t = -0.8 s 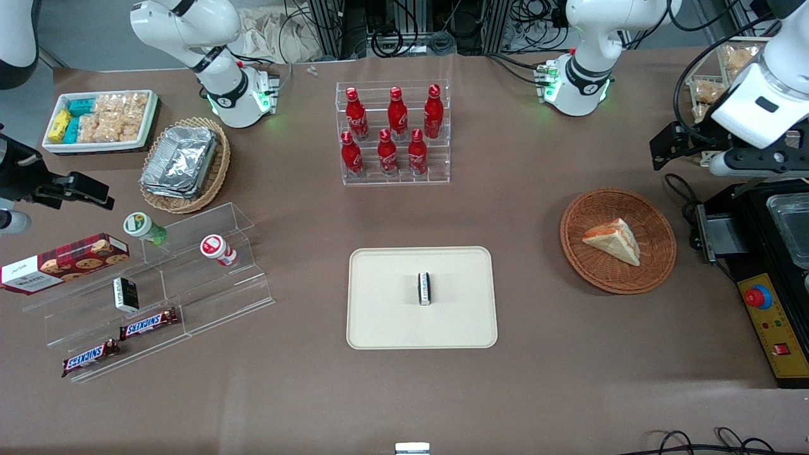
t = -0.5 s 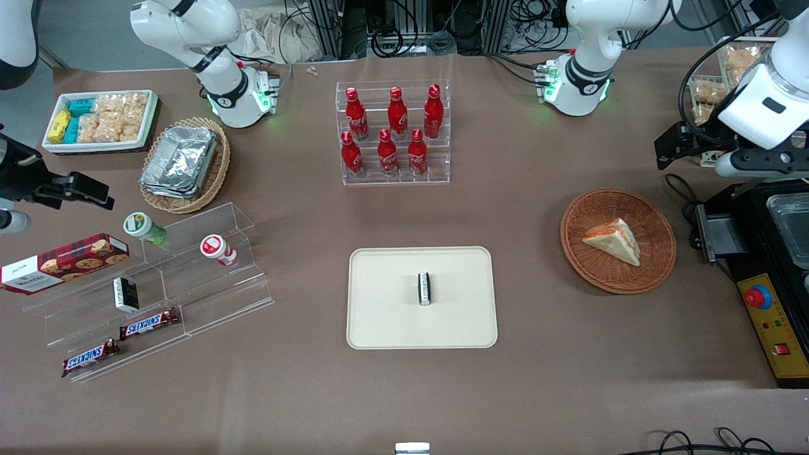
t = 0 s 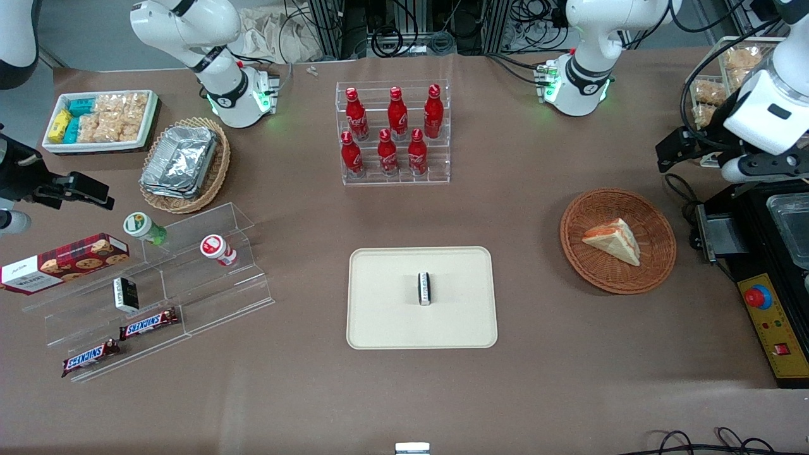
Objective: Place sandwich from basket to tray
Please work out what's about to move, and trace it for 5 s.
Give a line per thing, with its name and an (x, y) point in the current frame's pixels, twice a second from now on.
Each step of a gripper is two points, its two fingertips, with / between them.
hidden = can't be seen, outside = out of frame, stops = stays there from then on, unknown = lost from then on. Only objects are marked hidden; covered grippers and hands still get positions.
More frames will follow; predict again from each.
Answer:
wrapped triangular sandwich: (614, 240) (614, 240) (614, 240) (614, 240) (614, 240) (615, 240) (619, 242) (625, 229) (599, 222) (546, 240) (498, 261)
gripper: (662, 169)/(714, 165) (682, 185)/(718, 159) (665, 209)/(688, 178) (632, 227)/(644, 195) (618, 240)/(629, 209) (613, 245)/(623, 216) (615, 242)/(619, 230) (626, 223)/(629, 217) (597, 212)/(603, 207) (527, 217)/(535, 216) (497, 242)/(504, 241)

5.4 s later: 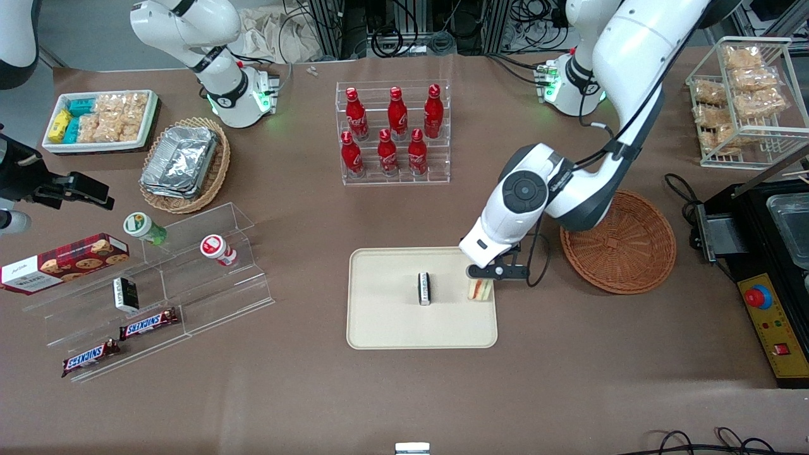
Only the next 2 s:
gripper: (479, 256)/(486, 256) (478, 272)/(484, 272) (469, 277)/(494, 277) (478, 249)/(519, 245) (571, 183)/(620, 183)

